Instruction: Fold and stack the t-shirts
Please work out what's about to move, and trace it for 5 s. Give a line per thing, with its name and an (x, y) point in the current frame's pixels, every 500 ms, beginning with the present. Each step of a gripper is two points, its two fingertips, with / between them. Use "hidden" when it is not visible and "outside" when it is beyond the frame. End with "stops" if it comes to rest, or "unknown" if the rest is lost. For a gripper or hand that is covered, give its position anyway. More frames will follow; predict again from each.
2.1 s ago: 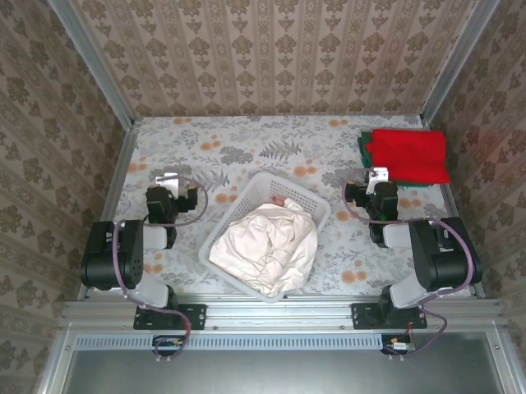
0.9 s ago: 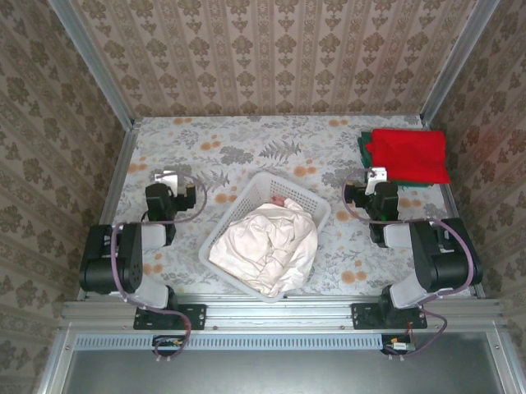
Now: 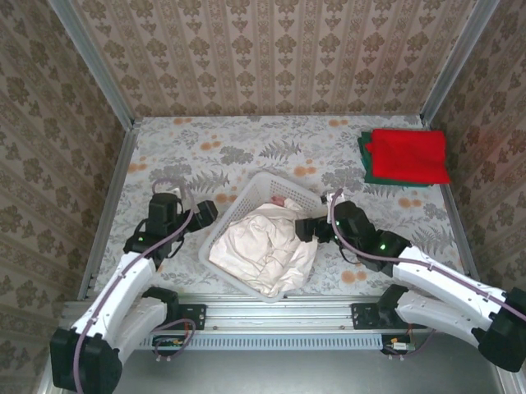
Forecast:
white plastic laundry basket: (265, 236) (265, 236) (265, 234) (251, 195) (231, 186) (211, 177) (191, 168) (159, 149) (145, 145) stops
cream t-shirt with robot print: (267, 247) (267, 247) (268, 246) (247, 205) (228, 196) (208, 188) (189, 179) (161, 158) (148, 154) stops
pink t-shirt: (268, 231) (268, 231) (268, 230) (257, 194) (236, 186) (215, 178) (194, 170) (163, 153) (149, 150) stops
robot's left gripper: (186, 217)/(211, 207) (180, 218)/(205, 209) (174, 224)/(201, 215) (191, 214)/(218, 212) (221, 218)/(239, 232) (243, 225)/(257, 240) (217, 193)/(221, 195) (186, 167)/(190, 168) (171, 161)/(175, 162) (167, 149)/(183, 154) (171, 136)/(189, 142)
robot's right gripper: (299, 220)/(326, 214) (301, 197)/(323, 191) (291, 191)/(304, 186) (286, 167)/(300, 162) (302, 165)/(328, 161) (317, 196)/(342, 197) (318, 201)/(343, 202) (325, 200)/(350, 203) (327, 197)/(353, 200) (328, 196)/(353, 200) (329, 204)/(354, 208)

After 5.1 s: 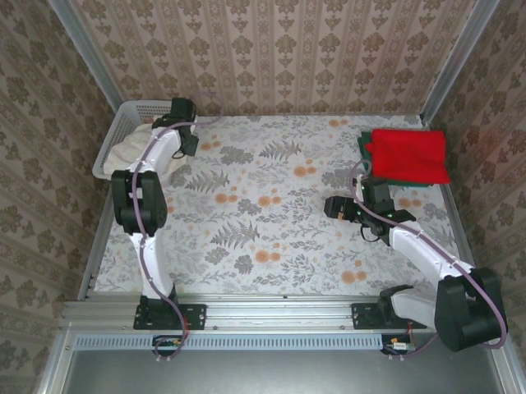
cream t-shirt with robot print: (146, 154) (146, 153) (147, 148) (154, 144) (187, 185) (187, 185) (187, 185) (199, 161) (228, 102) (293, 185) (298, 209)
robot's left gripper: (173, 143)/(188, 148) (182, 146)/(182, 146) (171, 127)/(171, 127) (169, 49)/(169, 50) (212, 37)/(226, 45) (136, 140)/(167, 141) (161, 156)/(178, 154) (169, 145)/(170, 145) (210, 53)/(211, 53) (217, 116)/(248, 122) (254, 200)/(279, 217)
robot's right gripper: (329, 204)/(354, 208) (329, 206)/(355, 209) (329, 207)/(355, 210) (329, 205)/(354, 209) (330, 204)/(356, 207) (331, 206)/(356, 210) (330, 207)/(356, 211) (331, 209)/(356, 213) (333, 206)/(358, 209) (333, 208)/(357, 212) (331, 227)/(352, 231)

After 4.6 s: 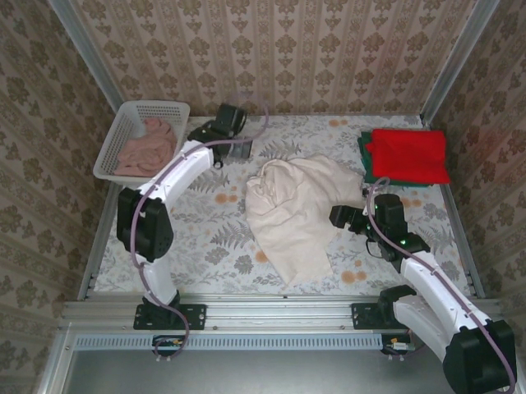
cream t-shirt with robot print: (298, 209) (298, 209) (297, 209) (294, 210) (290, 211) (286, 211) (284, 212) (284, 212) (284, 212) (278, 207) (274, 186)
robot's left gripper: (213, 138)/(242, 144) (267, 214)/(289, 235) (287, 244)/(302, 262) (233, 208)/(257, 217) (201, 216)/(229, 218) (234, 181)/(251, 182) (270, 168)/(284, 183) (279, 178)/(286, 188) (279, 172)/(279, 172) (254, 154)/(255, 154) (181, 129)/(182, 129)
robot's right gripper: (333, 210)/(355, 214) (340, 226)/(360, 232) (351, 223)/(360, 227) (273, 166)/(275, 167) (270, 196)/(287, 195) (319, 252)/(336, 254) (321, 255)/(336, 258) (320, 258)/(335, 260) (320, 264)/(335, 265) (324, 266)/(335, 267) (327, 233)/(328, 234)

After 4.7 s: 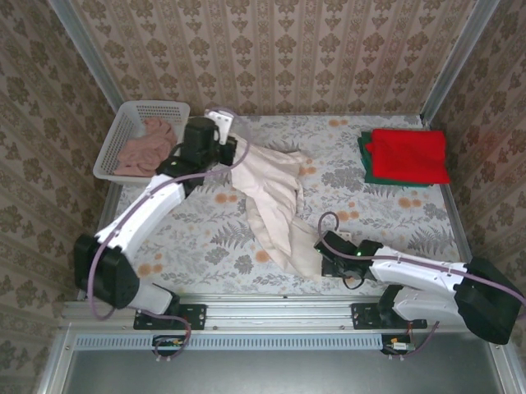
cream t-shirt with robot print: (275, 205) (274, 173) (272, 141) (271, 126) (272, 183) (272, 205) stops
robot's left gripper: (229, 138)/(229, 138) (155, 122)/(156, 122) (164, 22)/(164, 22) (142, 94)/(142, 94) (176, 226)/(179, 226) (164, 206)/(191, 201) (200, 147)/(217, 147) (181, 147)/(199, 146) (200, 137)/(224, 139) (199, 174)/(225, 175) (192, 180)/(218, 178)
robot's right gripper: (331, 265)/(331, 265) (340, 179)/(341, 180) (345, 53)/(346, 54) (369, 116)/(370, 116) (363, 222)/(369, 225) (334, 196)/(348, 200) (316, 191)/(329, 194) (320, 190)/(334, 194) (327, 171)/(341, 175) (347, 164)/(359, 168) (350, 166)/(364, 171)

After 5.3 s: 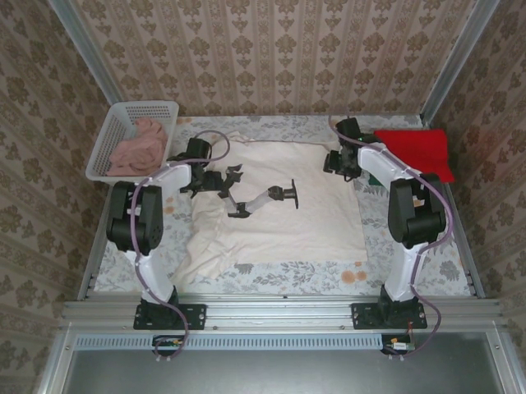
cream t-shirt with robot print: (272, 205) (272, 205) (271, 203) (266, 193) (263, 190) (263, 192) (264, 192) (263, 193) (264, 194) (268, 200) (269, 201)
robot's left gripper: (191, 186)/(214, 185) (190, 140)/(215, 139) (216, 151)/(216, 151) (198, 117)/(199, 117) (182, 154)/(204, 152) (192, 213)/(212, 213) (173, 214)/(175, 214) (147, 230)/(159, 225) (204, 228)/(221, 225) (227, 251)/(245, 250) (206, 157)/(230, 151)
robot's right gripper: (331, 168)/(346, 172) (332, 136)/(345, 140) (337, 142)/(337, 142) (348, 106)/(349, 106) (335, 138)/(350, 141) (313, 219)/(327, 221) (329, 224)/(341, 227) (326, 223)/(340, 226) (316, 231)/(329, 233) (327, 225)/(341, 228) (314, 224)/(326, 226)

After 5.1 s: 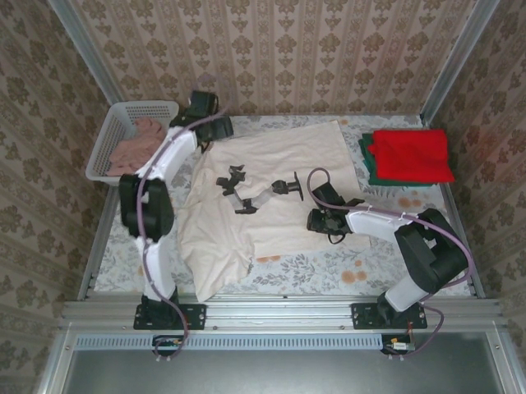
robot's left gripper: (203, 135)/(225, 130) (218, 150)/(225, 149) (240, 168)/(244, 169) (221, 176)/(248, 175) (227, 182)/(247, 181) (245, 182)/(245, 182) (234, 122)/(234, 122) (214, 133)/(236, 143) (189, 148)/(216, 150) (210, 170)/(224, 168) (187, 167)/(201, 164)
robot's right gripper: (312, 224)/(324, 226) (313, 226)/(325, 228) (325, 236)/(339, 238) (327, 236)/(340, 238) (325, 235)/(338, 237) (324, 233)/(337, 235) (322, 231)/(335, 233) (323, 231)/(336, 233) (332, 243)/(345, 246) (310, 178)/(323, 180) (313, 148)/(323, 151)

